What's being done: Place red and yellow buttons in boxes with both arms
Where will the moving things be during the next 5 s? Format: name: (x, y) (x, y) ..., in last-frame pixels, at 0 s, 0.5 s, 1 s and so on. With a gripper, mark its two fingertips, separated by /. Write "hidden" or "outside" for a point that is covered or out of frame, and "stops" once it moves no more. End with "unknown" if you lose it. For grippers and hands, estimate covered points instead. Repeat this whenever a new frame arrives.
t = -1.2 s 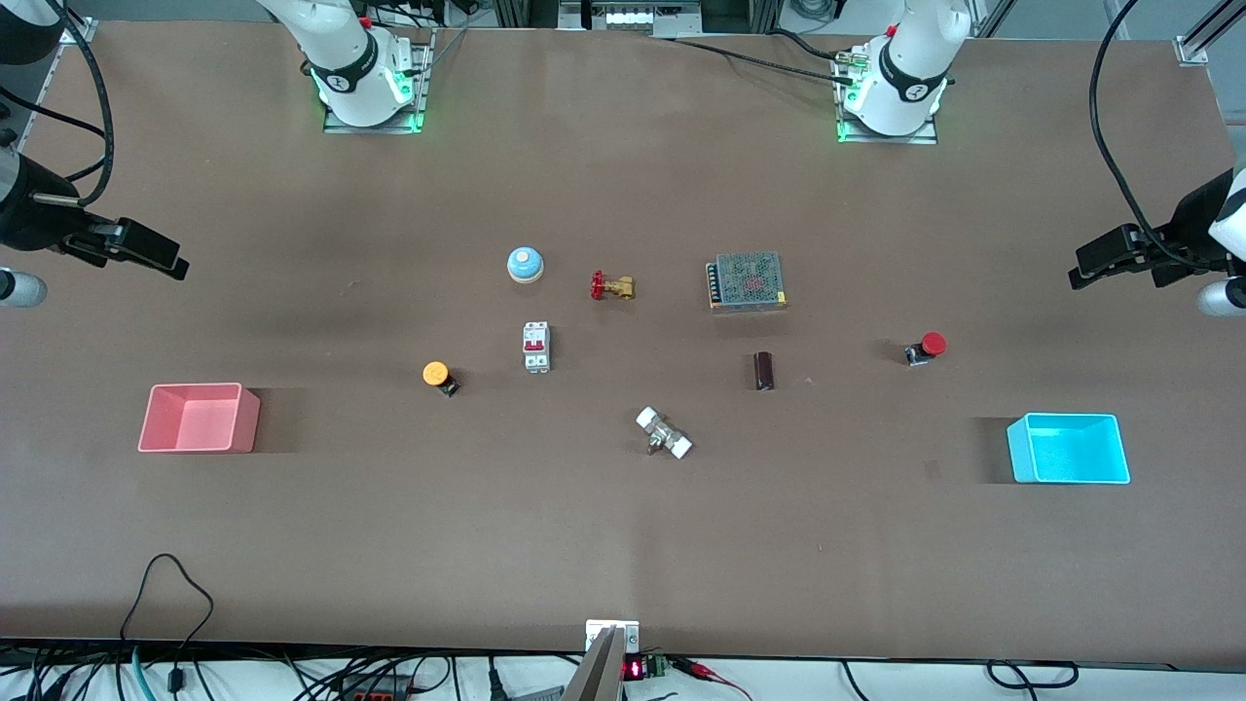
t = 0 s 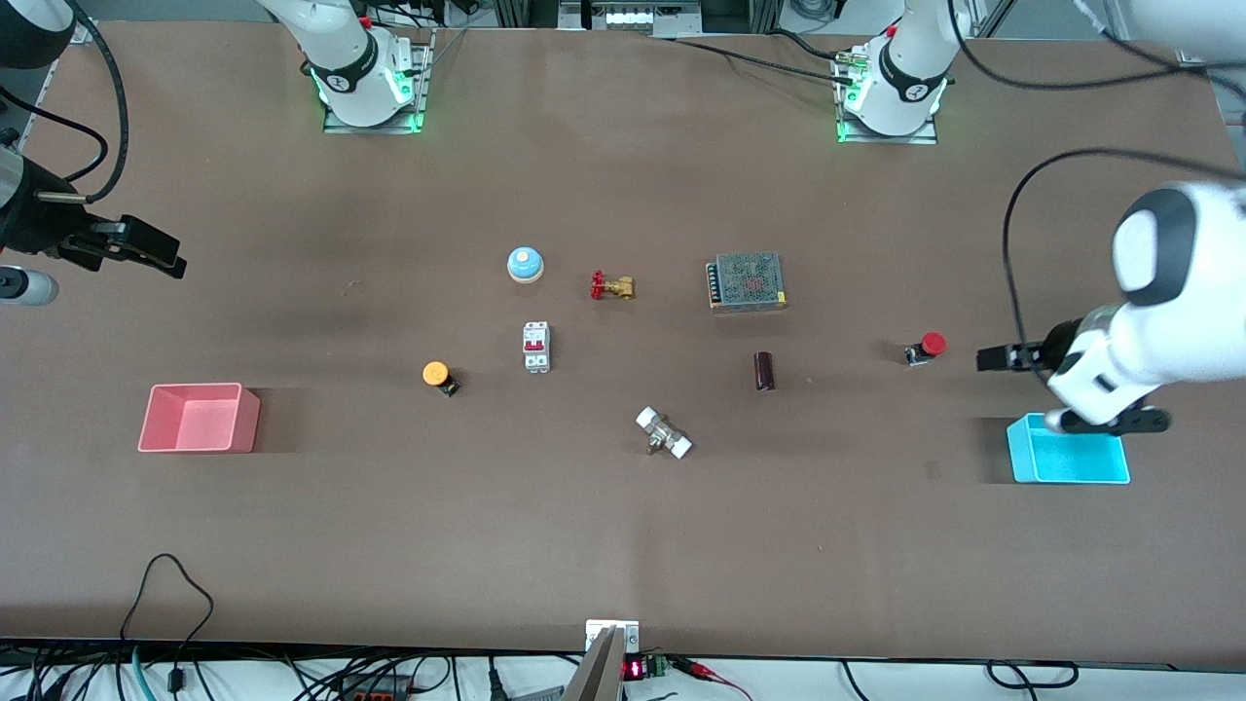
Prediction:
yellow push button: (440, 378) (440, 378) (440, 378) (440, 378) (440, 378) (440, 378) (440, 378) (440, 378) (440, 378) (431, 380) (355, 382)
red push button: (925, 349) (925, 349) (925, 349) (925, 349) (925, 349) (925, 349) (925, 350) (975, 370) (1037, 393) (1077, 410) (1095, 428)
robot's left gripper: (982, 361)/(1043, 359) (924, 367)/(980, 369) (913, 351)/(964, 352) (907, 347)/(957, 346) (903, 346)/(950, 341) (903, 346)/(944, 341) (909, 346)/(931, 343) (958, 374)/(981, 370) (1033, 388)/(1058, 384) (1071, 409)/(1096, 406) (1083, 425)/(1107, 422)
robot's right gripper: (103, 265)/(179, 271) (185, 285)/(259, 283) (277, 339)/(341, 335) (355, 341)/(414, 338) (395, 358)/(449, 357) (405, 369)/(458, 368) (408, 373)/(460, 371) (413, 377)/(463, 374) (425, 379)/(454, 377) (429, 379)/(450, 378) (348, 386)/(371, 384)

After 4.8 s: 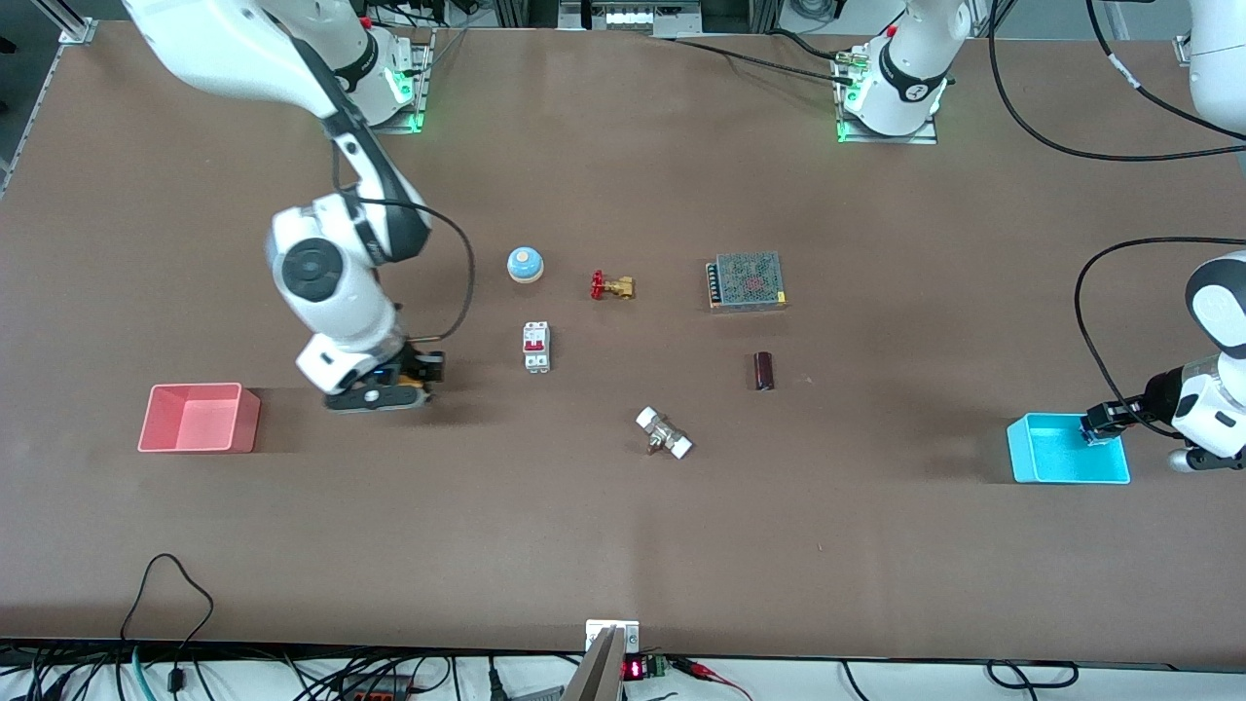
yellow push button: (415, 384) (254, 378) (182, 392) (181, 406) (185, 406) (189, 408) (193, 410) stops
red push button: (1100, 425) (1085, 432) (1071, 435) stops
robot's left gripper: (1089, 421)/(1113, 418) (1064, 425)/(1087, 423) (1063, 435)/(1087, 433) (1051, 432)/(1073, 430) (1048, 434)/(1074, 432) (1055, 441)/(1105, 437) (1055, 415)/(1117, 420) (1071, 363)/(1138, 360) (1066, 315)/(1136, 313) (1057, 300)/(1130, 296) (1060, 298)/(1134, 294)
robot's right gripper: (407, 388)/(429, 386) (219, 377)/(245, 373) (172, 397)/(196, 390) (175, 411)/(197, 404) (179, 410)/(200, 403) (184, 410)/(205, 403) (185, 413)/(206, 406) (185, 416)/(208, 409) (175, 418)/(215, 406) (164, 426)/(219, 409) (93, 384)/(158, 361)

